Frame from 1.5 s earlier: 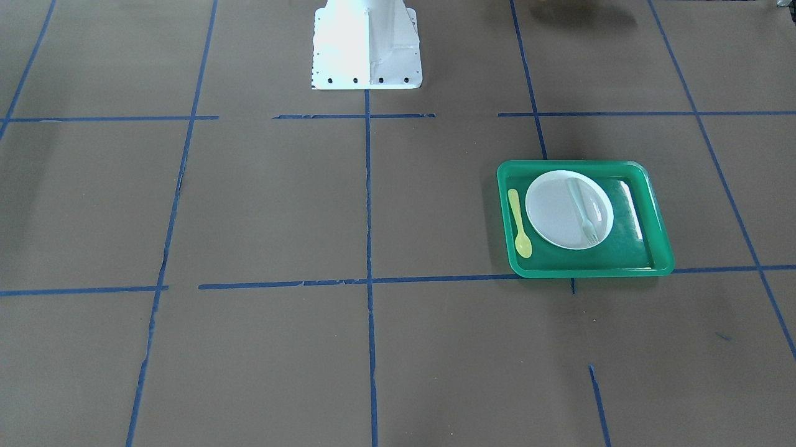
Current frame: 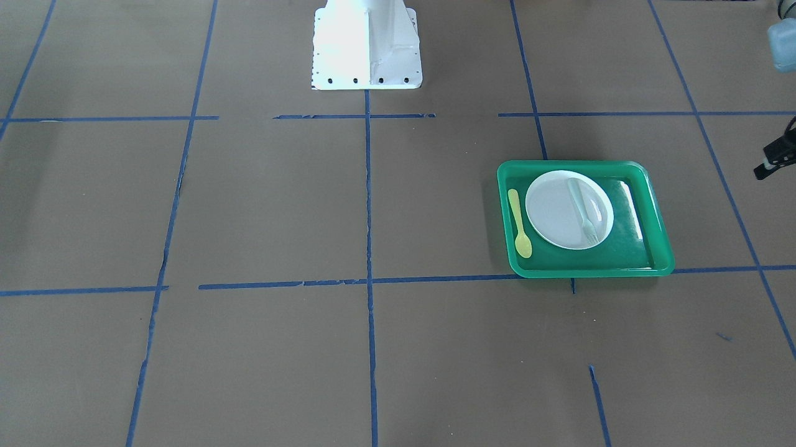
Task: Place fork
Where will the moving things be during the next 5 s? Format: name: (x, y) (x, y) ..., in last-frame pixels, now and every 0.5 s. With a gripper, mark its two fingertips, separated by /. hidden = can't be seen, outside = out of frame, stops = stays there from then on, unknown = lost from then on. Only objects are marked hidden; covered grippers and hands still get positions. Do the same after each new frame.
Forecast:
pale green plastic fork: (583, 211) (583, 211) (583, 211) (583, 211) (583, 211) (583, 211) (585, 210) (598, 212) (619, 214) (639, 217) (642, 218)
robot's left gripper: outside/(759, 176) (689, 205)/(646, 202) (626, 213)/(588, 213) (599, 212)/(564, 212) (594, 212)/(567, 212) (592, 212)/(571, 212) (583, 212)/(579, 212) (593, 210)/(590, 210) (639, 216)/(635, 216) stops

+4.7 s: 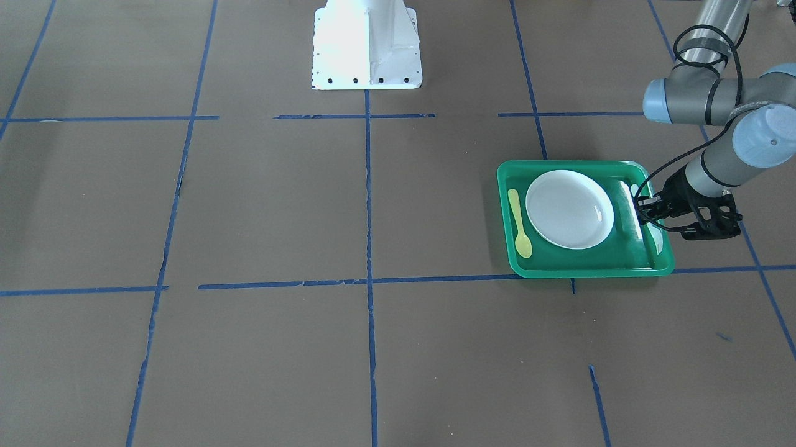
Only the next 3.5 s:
pale green plastic fork: (648, 219) (637, 217) (630, 220) (623, 222) stops
robot's left gripper: (644, 221)/(640, 221) (635, 219)/(632, 220) (643, 218)/(619, 218) (689, 224)/(661, 223) outside/(761, 210) outside outside outside

